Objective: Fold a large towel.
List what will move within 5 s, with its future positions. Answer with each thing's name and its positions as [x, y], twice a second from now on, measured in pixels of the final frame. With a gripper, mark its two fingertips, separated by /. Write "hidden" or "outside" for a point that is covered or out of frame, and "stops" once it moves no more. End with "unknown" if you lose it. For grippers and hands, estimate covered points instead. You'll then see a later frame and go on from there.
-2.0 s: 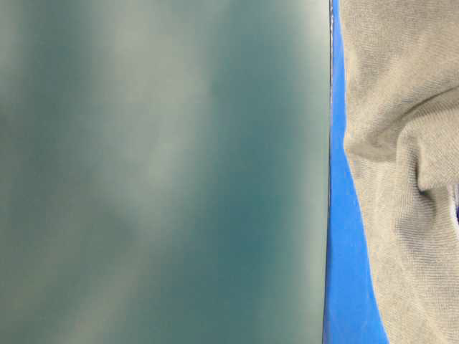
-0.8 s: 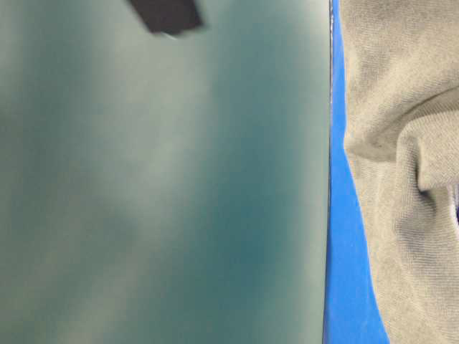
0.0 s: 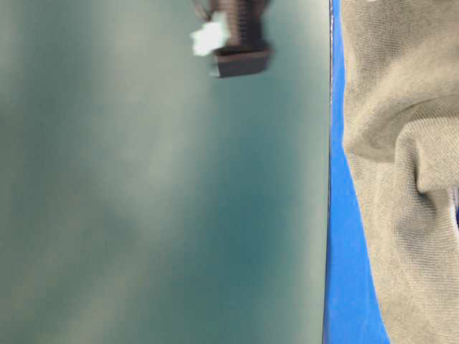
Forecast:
large grey-beige towel: [407, 158] [377, 158] [241, 147] [196, 173] [207, 176] [237, 173] [286, 171] [334, 170] [382, 169] [414, 170] [416, 169]

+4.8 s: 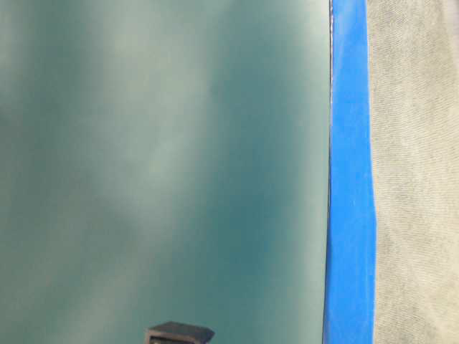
large grey-beige towel: [416, 169] [416, 169] [416, 169] [417, 167] [417, 166] [391, 175] [350, 140] [308, 105] [266, 69] [269, 22] [330, 62]
left gripper: outside outside [348, 316]/[329, 313] [377, 320]/[367, 317] [399, 331]/[396, 326] outside outside outside outside outside outside
right gripper: outside outside outside outside outside outside outside outside [118, 125]/[120, 122] [116, 52]/[120, 49] outside

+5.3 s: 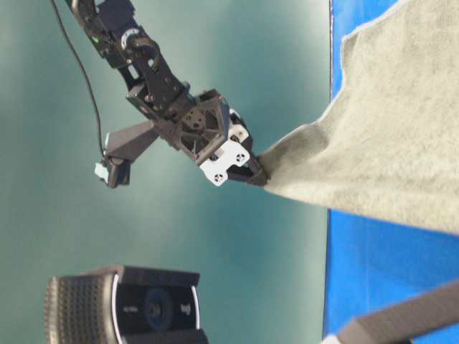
large grey-beige towel: [391, 129] [397, 136] [403, 140] [403, 140] [403, 140] [404, 140] [397, 142] [376, 147] [352, 143] [391, 143] [429, 143]
left gripper: outside outside outside [223, 259]/[216, 259] [276, 224]/[274, 233] [345, 205]/[343, 205] [332, 207]/[330, 204] [281, 212]/[279, 209] [228, 218]/[225, 215] outside outside
right gripper: [265, 183]/[268, 179] [258, 181]/[261, 177] [222, 130]/[224, 127] [205, 63]/[208, 59] [279, 53]/[282, 49] [339, 65]/[341, 59] [335, 66]/[337, 59] [289, 71]/[291, 66] [240, 58]/[242, 53] outside outside

